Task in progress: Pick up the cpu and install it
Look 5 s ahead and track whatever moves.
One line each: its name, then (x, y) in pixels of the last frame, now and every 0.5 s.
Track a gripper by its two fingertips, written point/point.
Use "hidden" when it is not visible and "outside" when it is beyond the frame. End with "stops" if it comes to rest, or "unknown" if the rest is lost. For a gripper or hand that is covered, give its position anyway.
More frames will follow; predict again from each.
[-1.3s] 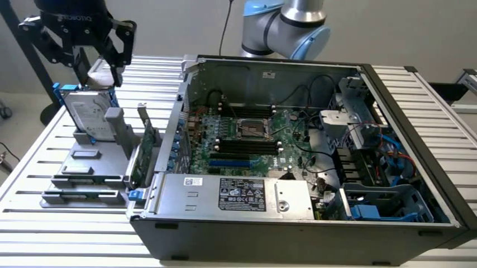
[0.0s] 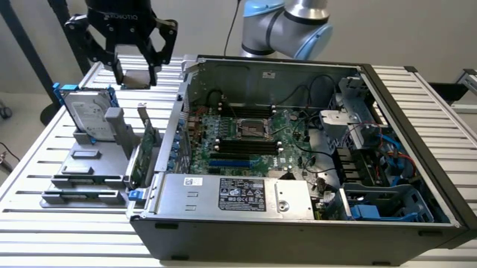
silver square CPU: (136, 80) (151, 81) (166, 83) (181, 84) (195, 85) (209, 87) (222, 88) (234, 88) (243, 89) (250, 91) (253, 93)
gripper: (155, 82)/(127, 81) (169, 83)/(141, 82) (184, 85)/(156, 84) (198, 87)/(171, 87) (211, 89)/(186, 88) (224, 90)/(200, 90) (236, 91)/(212, 90) (247, 91)/(224, 91) (256, 92)/(235, 92) (261, 95)/(240, 94) (264, 96)/(243, 96)

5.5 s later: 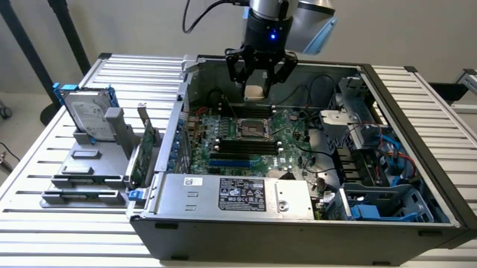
gripper: (264, 97)/(244, 96) (265, 100)/(245, 99) (265, 103)/(246, 101) (265, 103)/(246, 102) (265, 103)/(246, 102) (265, 103)/(246, 102) (265, 103)/(246, 102) (266, 103)/(246, 101) (266, 104)/(246, 101) stops

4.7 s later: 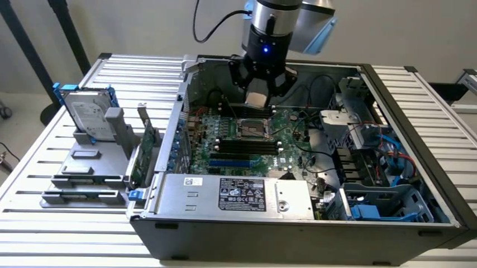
silver square CPU: (256, 100) (256, 102) (256, 103) (256, 104) (256, 106) (256, 107) (256, 109) (256, 110) (256, 112) stops
gripper: (266, 106)/(247, 101) (266, 108)/(247, 102) (266, 110)/(248, 103) (266, 111)/(249, 103) (266, 113)/(250, 104) (265, 115)/(250, 105) (265, 117)/(251, 106) (265, 119)/(252, 108) (264, 121)/(253, 109) (264, 123)/(254, 111) (263, 125)/(255, 112)

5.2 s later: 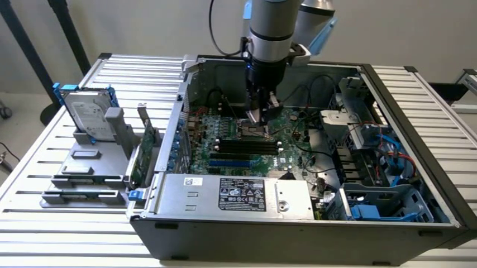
gripper: (263, 125)/(255, 113) (262, 126)/(256, 113) (260, 127)/(255, 114) (259, 127)/(255, 114) (258, 128)/(256, 114) (257, 128)/(255, 114) (255, 128)/(254, 115) (254, 128)/(254, 115) (254, 130)/(253, 116) stops

